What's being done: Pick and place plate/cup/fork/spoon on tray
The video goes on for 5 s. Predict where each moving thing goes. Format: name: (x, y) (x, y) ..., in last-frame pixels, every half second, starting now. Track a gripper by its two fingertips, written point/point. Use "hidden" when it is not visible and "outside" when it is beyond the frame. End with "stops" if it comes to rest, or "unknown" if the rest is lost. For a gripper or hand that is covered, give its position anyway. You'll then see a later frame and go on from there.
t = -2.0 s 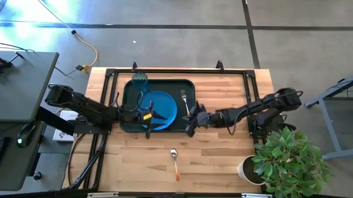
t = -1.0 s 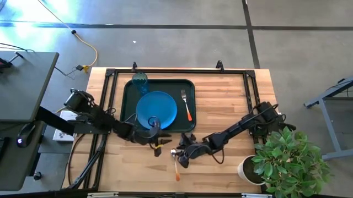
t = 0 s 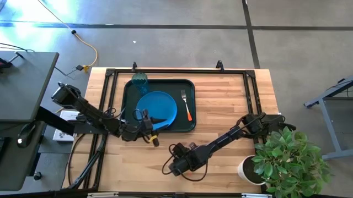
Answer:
orange-handled spoon: hidden hidden hidden (186, 151) (189, 141) (195, 135) (195, 135) (195, 135) (193, 128) (189, 116) (186, 108)
robot's left gripper: (167, 120)/(169, 124) (169, 119)/(171, 124) (168, 124)/(169, 128) (166, 135)/(167, 140) (175, 127)/(176, 132) (180, 127)/(179, 136) (184, 131)/(183, 137) (185, 130)/(185, 133) (188, 131)/(187, 131) (184, 112)/(184, 112) (184, 96)/(184, 96)
robot's right gripper: (176, 159)/(180, 155) (186, 155)/(190, 151) (185, 154)/(186, 153) (183, 149)/(183, 149) (183, 144)/(183, 144) (192, 138)/(192, 138) (192, 137)/(192, 137) (192, 137)/(192, 137) (191, 137)/(191, 137) (191, 127)/(192, 123) (194, 124)/(196, 121)

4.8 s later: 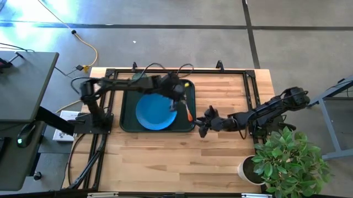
orange-handled spoon: (187, 108) (185, 107) (185, 102) (186, 95) (181, 90) (188, 98) (188, 103) (186, 107) stops
orange-handled fork: (186, 105) (186, 106) (185, 107) (185, 107) (182, 105) (179, 103) stops
robot's left gripper: (185, 99)/(185, 99) (184, 97)/(184, 97) (182, 91)/(182, 91) (185, 84)/(185, 84) (178, 79)/(178, 79) (185, 86)/(185, 86) (184, 94)/(183, 94) (185, 93)/(185, 94) (189, 83)/(189, 88) (181, 94)/(181, 94) (162, 100)/(162, 100)
robot's right gripper: (194, 122)/(197, 119) (194, 124)/(196, 121) (194, 120)/(196, 117) (197, 119)/(199, 116) (197, 119)/(200, 116) (197, 119)/(200, 116) (196, 120)/(199, 118) (196, 120)/(199, 118) (197, 117)/(200, 115) (199, 115)/(199, 114) (215, 115)/(215, 115)

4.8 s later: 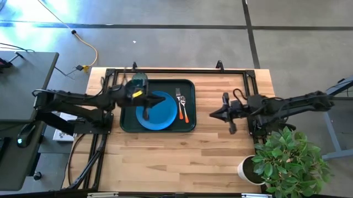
robot's left gripper: (167, 98)/(167, 98) (159, 104)/(159, 104) (148, 103)/(148, 103) (146, 106)/(146, 106) (144, 107)/(144, 107) (140, 110)/(140, 110) (141, 114)/(141, 114) stops
robot's right gripper: (209, 114)/(209, 114) (220, 113)/(220, 113) (228, 114)/(228, 114) (224, 118)/(224, 118) (222, 120)/(222, 120) stops

